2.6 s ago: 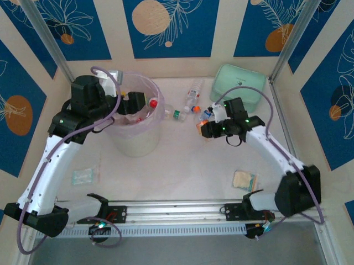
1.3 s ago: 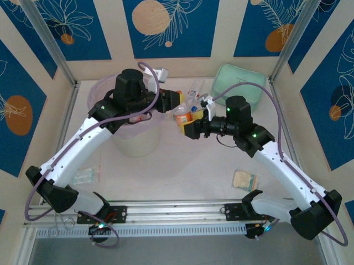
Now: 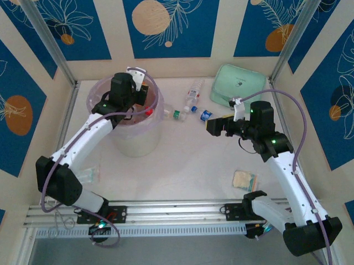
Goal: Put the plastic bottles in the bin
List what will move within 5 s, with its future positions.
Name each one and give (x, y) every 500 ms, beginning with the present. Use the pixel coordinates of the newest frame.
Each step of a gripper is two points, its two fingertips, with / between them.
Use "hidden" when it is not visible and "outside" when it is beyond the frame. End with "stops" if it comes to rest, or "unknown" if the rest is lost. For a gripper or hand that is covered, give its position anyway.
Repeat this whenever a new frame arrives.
green-label clear bottle: (169, 112) (169, 112) (169, 112) (168, 112) (168, 111) (169, 109) (174, 105) (185, 90) (154, 78) (136, 87) (128, 82)
robot's left gripper: (139, 83)/(144, 85) (137, 83)/(145, 85) (122, 71)/(138, 74) (103, 92)/(112, 92) (105, 98)/(116, 97) (101, 94)/(118, 93) (105, 93)/(122, 92) (112, 87)/(129, 85) (106, 84)/(126, 81) (108, 78)/(126, 75) (112, 75)/(125, 72)
robot's right gripper: (210, 119)/(227, 117) (210, 119)/(226, 119) (208, 119)/(225, 121) (209, 118)/(226, 121) (198, 116)/(211, 115) (174, 118)/(185, 108) (179, 119)/(183, 116) (196, 107)/(202, 104) (171, 94)/(176, 89) (153, 101)/(158, 95) (154, 103)/(158, 96)

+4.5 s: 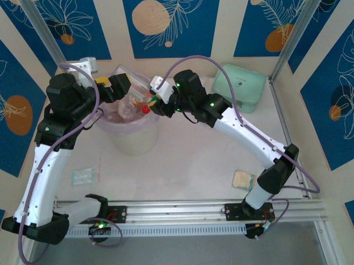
orange-capped bottle: (141, 100) (141, 100) (141, 100) (141, 101) (143, 103) (147, 108) stops
green-label clear bottle: (136, 87) (128, 82) (120, 77) (117, 77) (123, 88) hidden hidden hidden hidden hidden hidden
robot's left gripper: (108, 78)/(126, 75) (113, 75)/(125, 72) (107, 67)/(118, 64) (92, 66)/(106, 64) (98, 76)/(109, 71) (102, 84)/(114, 80) (112, 85)/(124, 84) (114, 84)/(130, 84) (112, 75)/(133, 78) (123, 91)/(132, 92) (117, 89)/(134, 90)
robot's right gripper: (153, 101)/(158, 95) (154, 103)/(158, 96) (160, 107)/(175, 90) (192, 111)/(210, 101) (193, 115)/(211, 106) (193, 119)/(211, 110) (193, 119)/(211, 110) (197, 116)/(216, 109) (202, 115)/(221, 111) (205, 115)/(224, 113) (209, 119)/(227, 116)

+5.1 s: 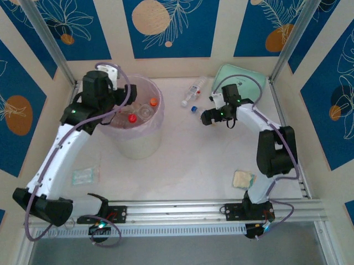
blue-label bottle: (206, 116) (201, 112) (196, 107) (186, 103) (158, 98) (131, 93) (120, 100) (120, 114) (120, 119) stops
robot's left gripper: (113, 86)/(132, 86) (110, 87)/(130, 88) (123, 88)/(141, 87) (154, 88)/(170, 88) (170, 93)/(176, 94) (148, 80)/(153, 80) (92, 73)/(100, 72) (113, 95)/(120, 96) (113, 107)/(125, 107) (108, 85)/(125, 86) (123, 93)/(139, 94)
robot's right gripper: (208, 119)/(225, 115) (208, 121)/(218, 117) (212, 114)/(219, 111) (189, 114)/(196, 109) (182, 119)/(188, 113) (183, 113)/(201, 100) (195, 113)/(214, 105) (199, 113)/(217, 106) (202, 111)/(220, 107) (205, 101)/(221, 107) (193, 93)/(207, 102)

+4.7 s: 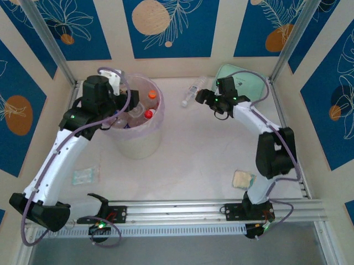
white-capped clear bottle: (195, 91) (195, 91) (197, 90) (200, 90) (199, 91) (190, 100) (180, 107) (176, 103) (173, 98) (156, 81) (133, 68)
robot's left gripper: (120, 91)/(136, 92) (125, 94)/(143, 95) (120, 95)/(141, 97) (112, 93)/(134, 95) (118, 91)/(139, 94) (138, 85)/(158, 88) (157, 83)/(174, 85) (164, 84)/(173, 85) (164, 82)/(173, 82) (130, 49)/(139, 48) (105, 44)/(118, 43)
robot's right gripper: (202, 97)/(216, 105) (189, 93)/(203, 102) (191, 97)/(199, 103) (195, 104)/(200, 107) (197, 109)/(202, 111) (197, 127)/(201, 124) (186, 131)/(190, 127) (184, 130)/(188, 126) (186, 129)/(201, 120) (215, 124)/(233, 123) (218, 129)/(235, 131)

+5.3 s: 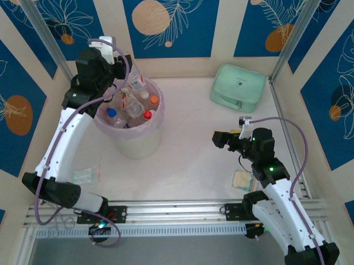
orange-capped bottle: (152, 106) (151, 108) (153, 109) (153, 111) (151, 117) (146, 124) (146, 125) stops
blue-label bottle: (119, 120) (118, 119) (120, 121) (119, 122) (116, 124) (111, 126) (110, 126) (109, 126) (108, 125) (107, 125) (112, 125)
white-capped clear bottle: (133, 76) (135, 90) (136, 93) (135, 95) (132, 99) (130, 105) (129, 103) (128, 102) stops
bin with pink liner: (129, 116) (129, 115) (131, 116) (131, 117) (129, 119) (127, 124) stops
robot's left gripper: (114, 55)/(126, 55) (132, 66)/(144, 68) (131, 70)/(143, 72) (135, 84)/(146, 86) (136, 88)/(147, 90) (118, 72)/(139, 76) (127, 93)/(139, 95) (116, 79)/(136, 81) (89, 110)/(110, 109) (69, 100)/(95, 94) (89, 126)/(100, 114)
robot's right gripper: (218, 129)/(235, 131) (216, 128)/(233, 131) (216, 128)/(232, 131) (216, 127)/(232, 130) (215, 127)/(230, 131) (213, 129)/(229, 132) (209, 130)/(225, 133) (208, 125)/(224, 127) (208, 126)/(224, 128) (207, 123)/(223, 124) (206, 122)/(223, 123)

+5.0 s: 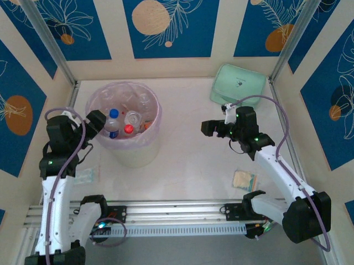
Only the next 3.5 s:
orange-capped bottle: (145, 127) (166, 121) (174, 121) (182, 122) stops
blue-label bottle: (112, 125) (138, 116) (145, 115) (153, 114) stops
white-capped clear bottle: (127, 100) (151, 92) (160, 92) (169, 92) stops
bin with pink liner: (127, 124) (149, 116) (157, 116) (165, 115) stops
robot's left gripper: (90, 126)/(101, 114) (119, 118)/(128, 108) (108, 97)/(126, 89) (83, 130)/(104, 124) (96, 130)/(116, 126) (103, 127)/(122, 127) (103, 124)/(122, 124) (102, 124)/(121, 123)
robot's right gripper: (206, 122)/(223, 123) (206, 123)/(223, 123) (218, 120)/(237, 123) (238, 124)/(256, 132) (239, 125)/(257, 132) (231, 125)/(249, 129) stops

